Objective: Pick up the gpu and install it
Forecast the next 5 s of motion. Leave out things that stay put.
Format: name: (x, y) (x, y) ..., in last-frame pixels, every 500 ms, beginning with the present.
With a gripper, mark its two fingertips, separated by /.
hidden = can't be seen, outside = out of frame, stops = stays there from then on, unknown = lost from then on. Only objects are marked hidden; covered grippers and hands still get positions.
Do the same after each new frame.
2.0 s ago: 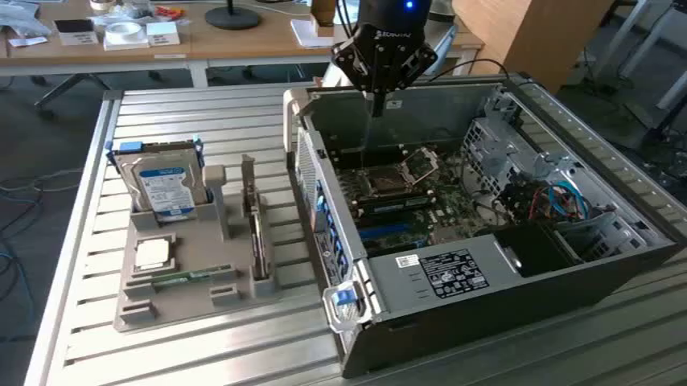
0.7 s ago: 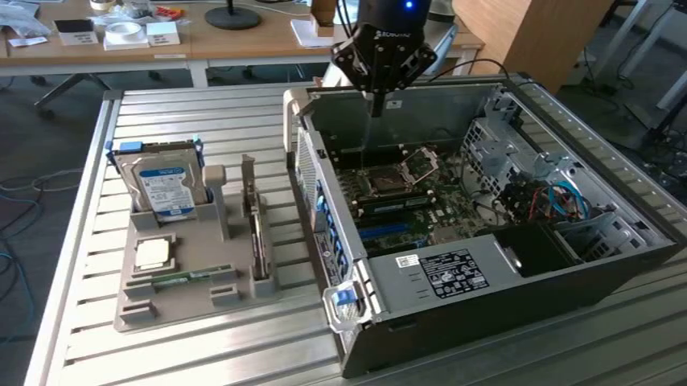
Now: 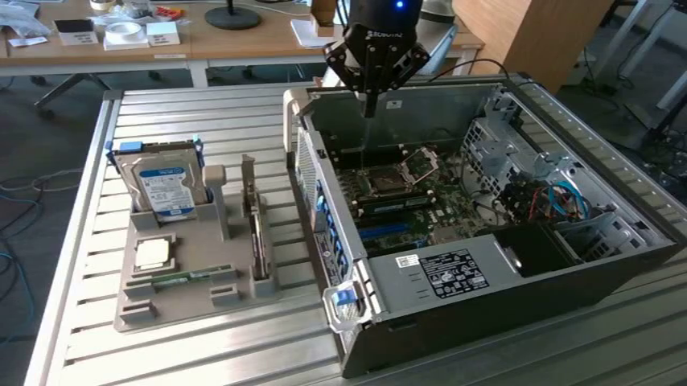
gripper: (368, 113)/(368, 113) (361, 114)/(360, 114) (352, 114)/(352, 114) (342, 115)/(342, 115) (331, 115)/(331, 115) (319, 116)/(319, 116) (308, 116)/(307, 116) (296, 116)/(296, 116) (284, 116)/(284, 116) (272, 117)/(271, 117) (259, 117)/(259, 117)

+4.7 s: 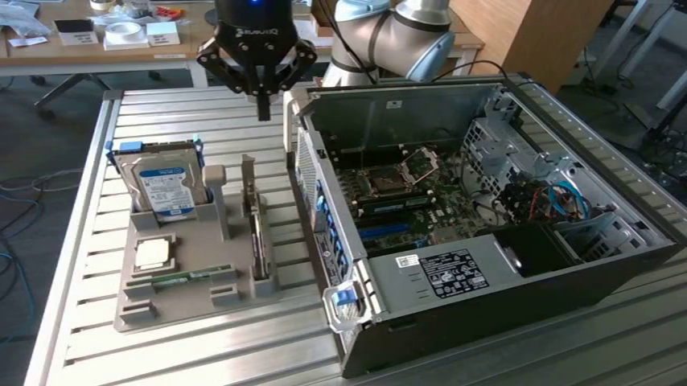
gripper: (267, 117)/(266, 117) (254, 117)/(253, 117) (244, 118)/(243, 118) (242, 118)/(242, 118) (242, 118)/(241, 118) (241, 119)/(241, 119) stops

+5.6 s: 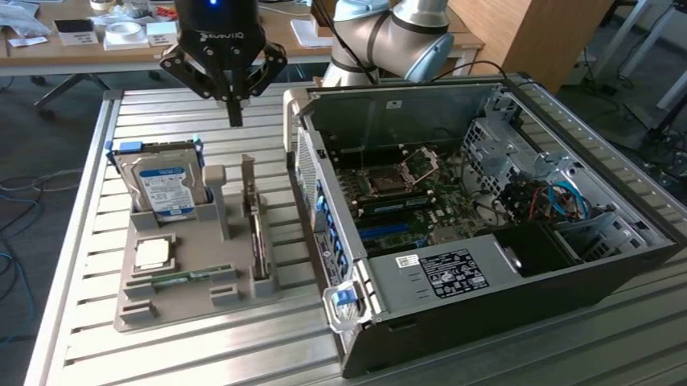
gripper: (237, 123)/(237, 123) (237, 124)/(236, 124) (236, 126)/(236, 126) (237, 131)/(236, 131) (237, 135)/(236, 135) (237, 141)/(237, 141) (237, 144)/(237, 144) (238, 148)/(237, 148) (238, 148)/(237, 149) stops

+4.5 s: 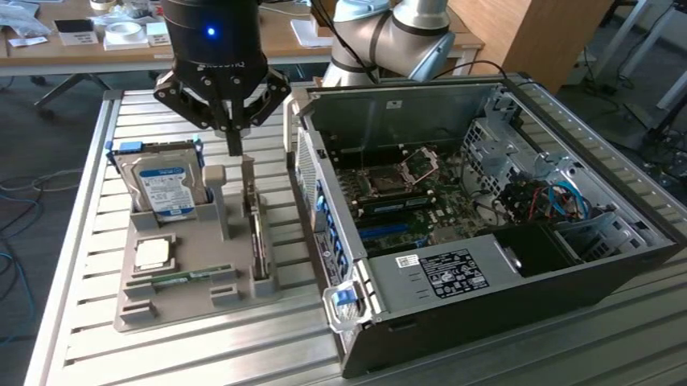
gripper: (237, 152)/(236, 152) (237, 154)/(237, 154) (238, 156)/(237, 156) (239, 156)/(238, 156) (239, 156)/(238, 156) (239, 156)/(238, 156) (239, 156)/(237, 156) (248, 156)/(229, 157) (253, 155)/(224, 157) (253, 160)/(225, 162) (254, 162)/(225, 164)

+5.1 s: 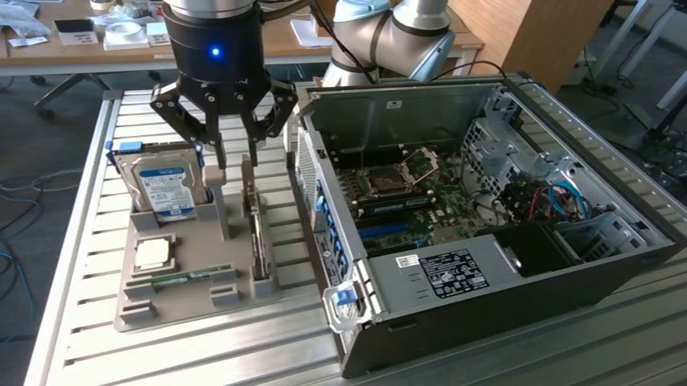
gripper: (254, 162)/(225, 165) (254, 163)/(225, 165) (254, 164)/(226, 167) (254, 166)/(226, 168) (254, 167)/(226, 169) (254, 170)/(227, 173) (255, 175)/(227, 177) (256, 178)/(228, 180) (256, 180)/(229, 182) (256, 183)/(229, 186) (256, 185)/(230, 188)

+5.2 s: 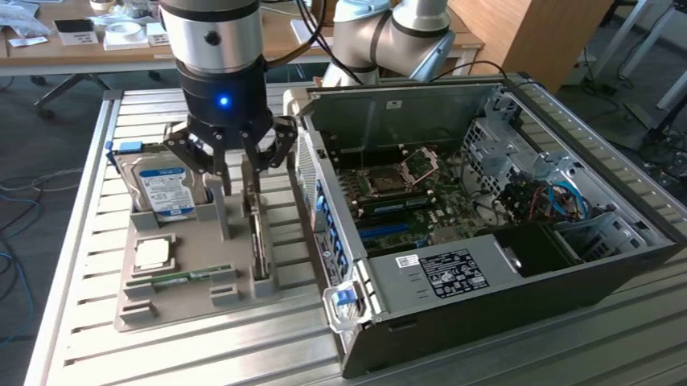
gripper: (257, 187)/(230, 190) (257, 190)/(231, 192) (257, 190)/(231, 193) (260, 190)/(234, 193) (261, 193)/(235, 195) (261, 197)/(236, 200) (262, 201)/(237, 204) (262, 203)/(237, 205) (263, 206)/(238, 208) stops

